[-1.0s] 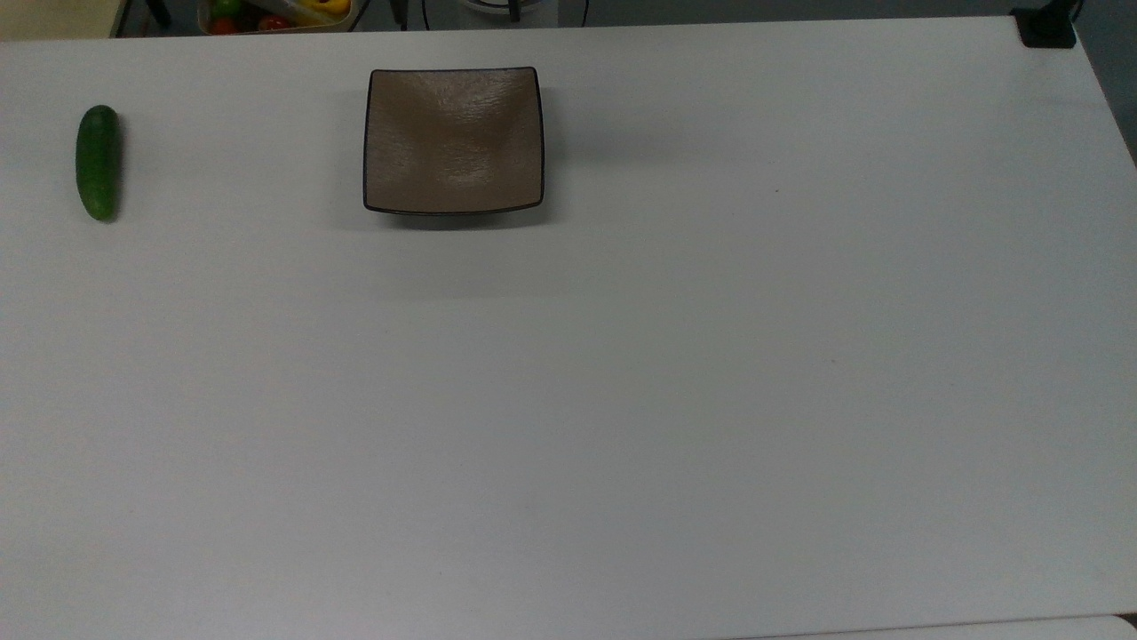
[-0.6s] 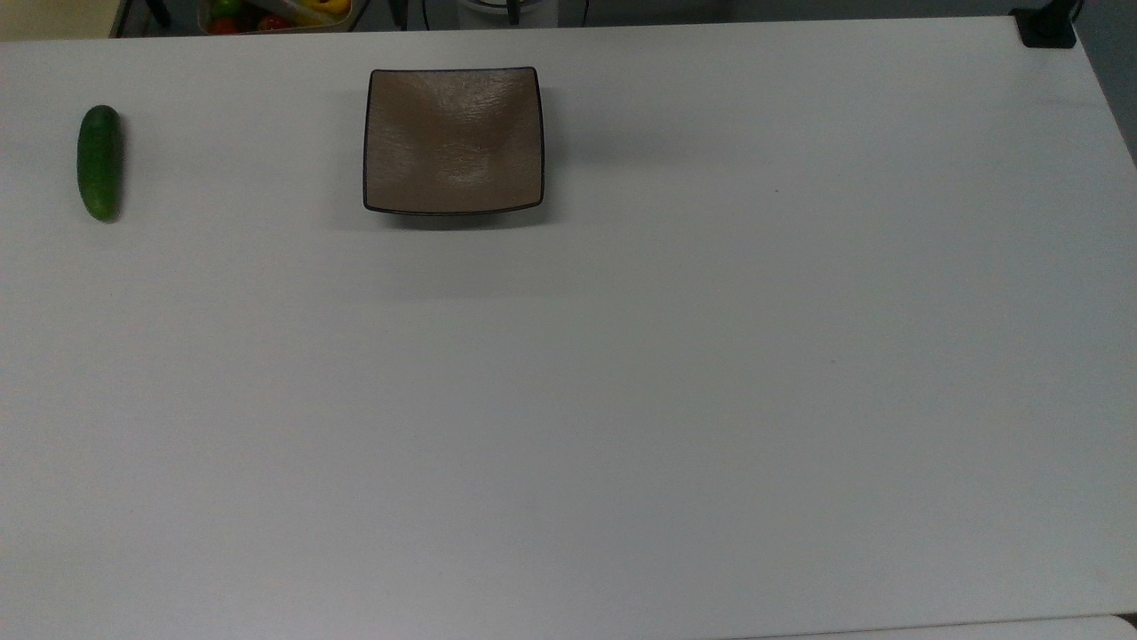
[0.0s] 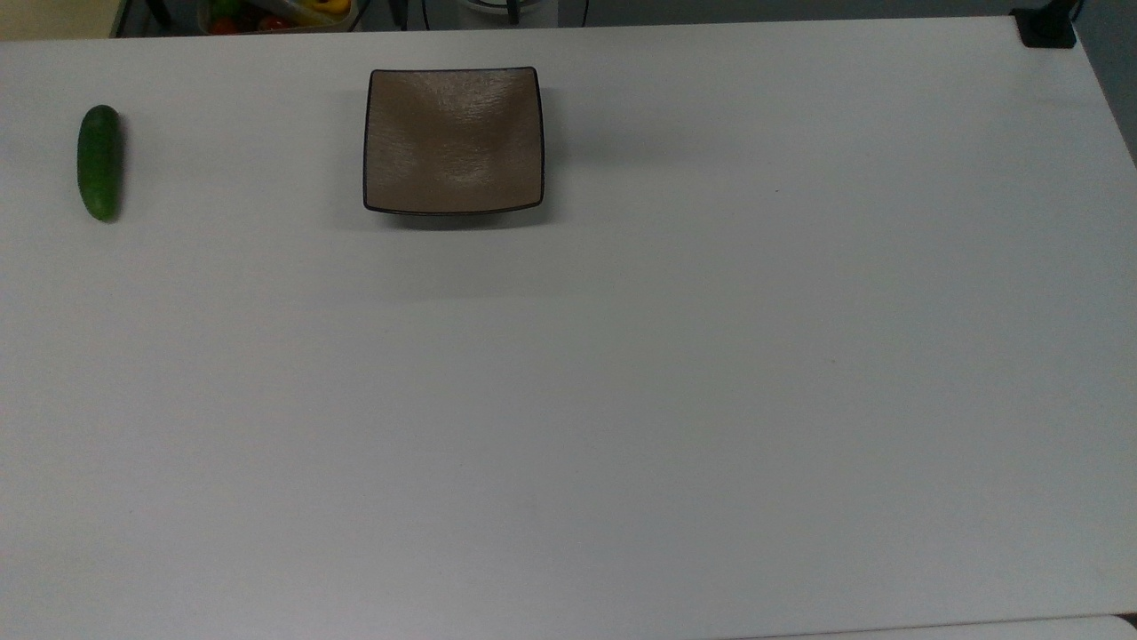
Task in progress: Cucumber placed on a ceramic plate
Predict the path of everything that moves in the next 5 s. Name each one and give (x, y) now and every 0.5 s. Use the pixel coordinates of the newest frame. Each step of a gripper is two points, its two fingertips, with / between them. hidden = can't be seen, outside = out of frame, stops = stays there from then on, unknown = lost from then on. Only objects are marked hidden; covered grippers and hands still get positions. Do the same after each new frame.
green cucumber: (99, 164) (99, 164) (99, 164) (99, 164) (99, 164) (99, 164) (99, 164) (99, 164) (97, 165) (94, 154) (101, 98)
black robot gripper: (401, 28)/(515, 23) (401, 28)/(515, 23) (275, 23)/(390, 23) outside (53, 41)/(158, 52) (41, 77)/(140, 89) (37, 128)/(126, 142) (55, 154)/(134, 166) (76, 165)/(124, 176) (76, 152)/(121, 162) (81, 94)/(133, 103)

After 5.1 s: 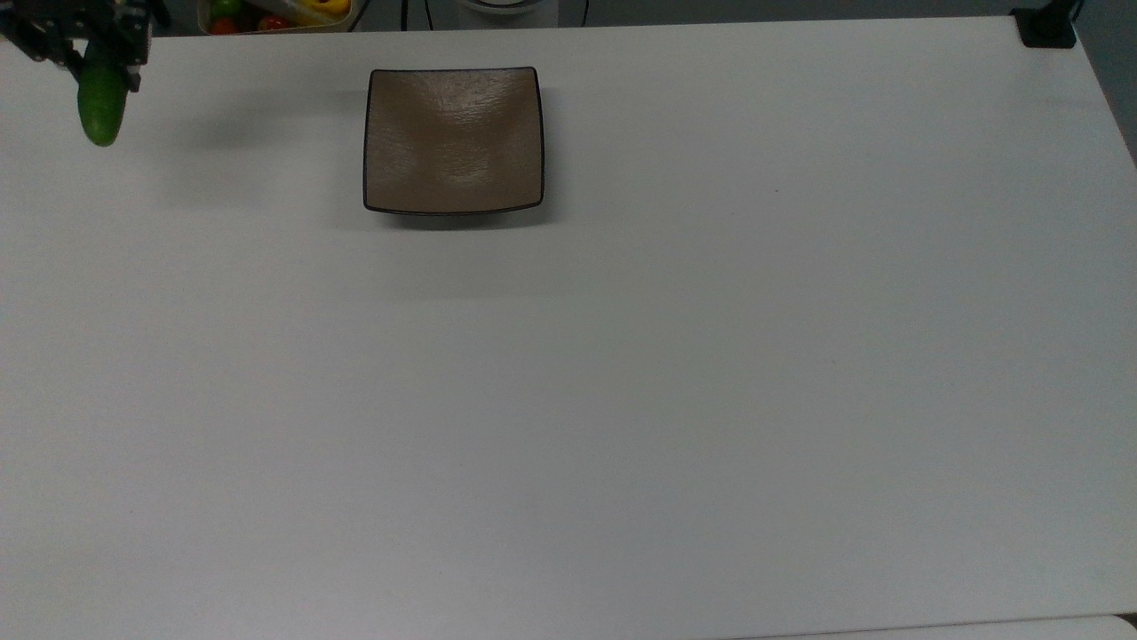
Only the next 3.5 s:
green cucumber: (103, 87) (259, 24) (388, 33) (428, 88) (449, 126) (437, 142) (456, 134) (433, 140)
black robot gripper: (82, 82)/(135, 91) (234, 25)/(289, 22) (363, 36)/(417, 28) (404, 92)/(451, 81) (425, 125)/(472, 114) (398, 123)/(488, 112) (389, 93)/(485, 85) (401, 25)/(513, 16)

